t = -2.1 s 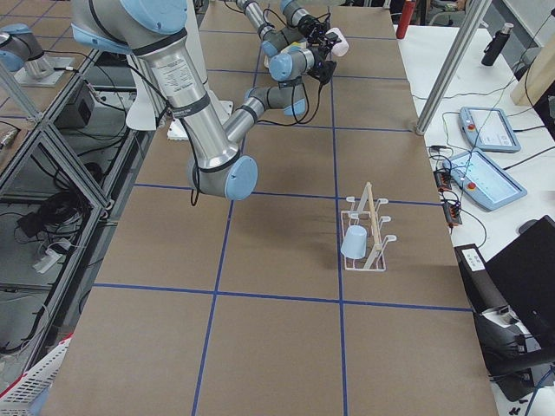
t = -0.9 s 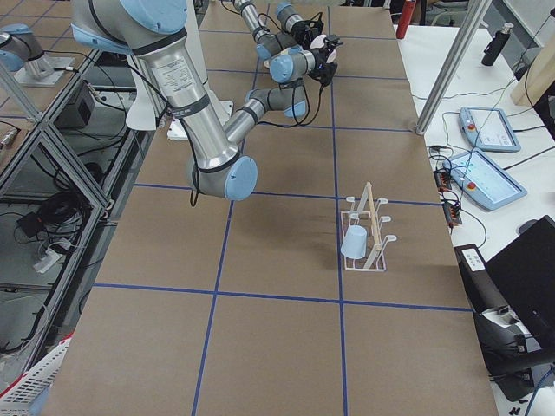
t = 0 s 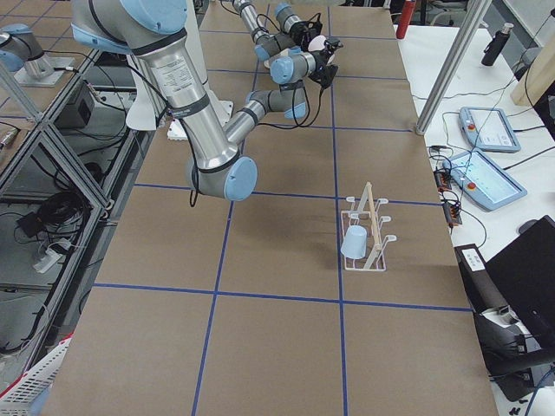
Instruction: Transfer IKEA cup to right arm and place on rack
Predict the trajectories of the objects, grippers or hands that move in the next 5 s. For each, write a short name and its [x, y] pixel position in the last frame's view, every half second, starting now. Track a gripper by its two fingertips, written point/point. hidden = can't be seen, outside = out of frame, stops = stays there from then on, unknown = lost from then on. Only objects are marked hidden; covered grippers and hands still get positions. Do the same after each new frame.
pale pink cup: [322, 49] [322, 49] [322, 49] [323, 50] [323, 51] [323, 52] [323, 52] [323, 53] [323, 54] [325, 54] [331, 57]
robot's left gripper: [319, 58]/[319, 58] [319, 59]/[319, 58] [319, 60]/[319, 59] [319, 60]/[319, 60] [319, 62]/[319, 61] [319, 61]/[320, 61] [320, 62]/[320, 61] [320, 62]/[320, 62] [320, 63]/[320, 63] [319, 65]/[321, 61] [316, 70]/[323, 53]

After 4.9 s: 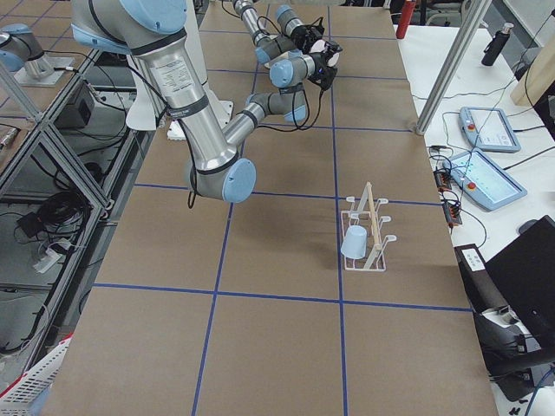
pale pink cup: [326, 54] [345, 67] [364, 80] [370, 89] [370, 111] [365, 142] [360, 168] [358, 179] [356, 190] [356, 196] [357, 199]
robot's left gripper: [317, 69]/[322, 54] [316, 70]/[323, 52] [317, 70]/[324, 52] [324, 69]/[328, 55] [327, 55]/[329, 49] [328, 43]/[330, 41] stops
robot's right gripper: [340, 50]/[333, 64] [351, 52]/[344, 67] [377, 72]/[370, 88] [387, 86]/[383, 104] [385, 95]/[382, 112] [384, 135]/[381, 149] [378, 158]/[374, 171] [372, 166]/[367, 180] [371, 182]/[367, 196] [373, 186]/[369, 200] [374, 190]/[370, 204]

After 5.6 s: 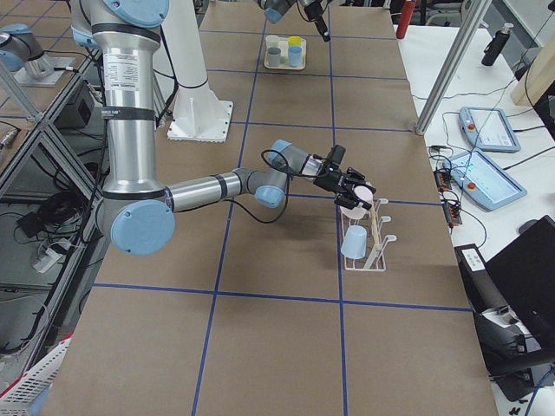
pale pink cup: [357, 203] [357, 206] [357, 207] [357, 207] [357, 208] [357, 209] [356, 210] [355, 210] [354, 213] [354, 217] [353, 221]
robot's right gripper: [375, 194]/[371, 207] [375, 197]/[371, 211] [376, 198]/[372, 212] [375, 199]/[372, 213] [375, 199]/[371, 213] [374, 201]/[370, 215] [373, 201]/[370, 215] [372, 201]/[368, 215] [371, 205]/[367, 218] [371, 208]/[367, 221] [372, 209]/[367, 222]

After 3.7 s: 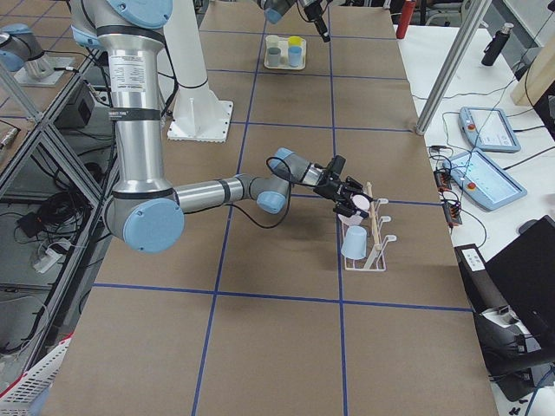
pale pink cup: [355, 211] [354, 215] [353, 218] [353, 222] [350, 223] stops
robot's left gripper: [327, 42]/[328, 42] [327, 42]/[328, 41] [327, 42]/[328, 41] [327, 42]/[328, 42] [327, 42]/[328, 42] [324, 41]/[325, 41] [315, 23]/[315, 26] [297, 11]/[298, 15] [275, 14]/[276, 19] [274, 22]/[276, 28] [274, 28]/[275, 34]
robot's right gripper: [372, 202]/[368, 216] [371, 206]/[367, 220] [371, 209]/[367, 222] [372, 203]/[366, 223] [375, 196]/[369, 217] [371, 171]/[367, 195] [361, 148]/[358, 174] [351, 122]/[345, 149] [343, 112]/[337, 138] [340, 105]/[333, 131] [339, 104]/[333, 129]

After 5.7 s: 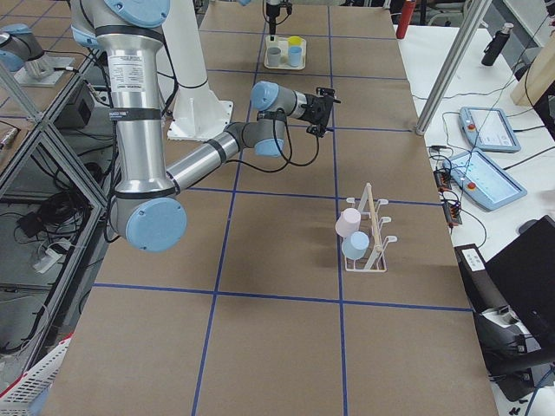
cream white cup: [272, 43] [274, 40] [275, 36] [276, 30] [285, 21] [301, 14] [317, 16] [334, 25] [338, 22] stops
robot's left gripper: [271, 33]/[272, 40] [270, 37]/[270, 43] [271, 39]/[271, 40] [275, 26]/[275, 26] [279, 13]/[279, 13] [297, 8]/[297, 8] [317, 14]/[317, 14] [329, 29]/[329, 29] [340, 27]/[341, 26] [340, 22]/[341, 21] [329, 27]/[329, 27]
robot's right gripper: [339, 104]/[332, 129] [339, 104]/[332, 129] [339, 104]/[332, 130] [338, 104]/[331, 130] [335, 105]/[328, 130] [333, 104]/[326, 129] [332, 89]/[325, 114] [329, 64]/[322, 88] [329, 45]/[320, 66] [330, 29]/[320, 51] [332, 26]/[322, 48]

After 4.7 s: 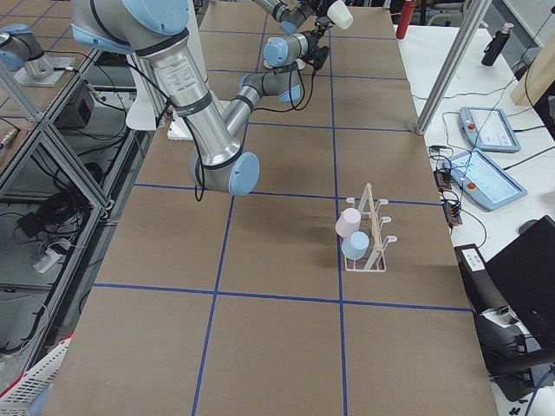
cream white cup: [340, 15] [336, 21] [331, 27] [327, 33] [325, 36] [325, 37] [324, 39] [323, 40] [323, 40] [326, 43] [330, 47]
robot's left gripper: [336, 23]/[336, 22] [325, 32]/[325, 31] [323, 37]/[324, 36] [320, 42]/[320, 41] [318, 44]/[319, 43] [318, 46]/[319, 46] [317, 48]/[318, 47] [316, 48]/[317, 48] [317, 50]/[318, 49] [313, 60]/[320, 45] [310, 62]/[319, 42]
robot's right gripper: [331, 26]/[321, 48] [333, 29]/[323, 50] [333, 29]/[325, 51] [334, 27]/[326, 49] [334, 30]/[326, 52] [334, 30]/[326, 52] [334, 30]/[326, 52] [335, 31]/[327, 53] [334, 34]/[328, 51] [335, 34]/[329, 50] [339, 38]/[333, 55]

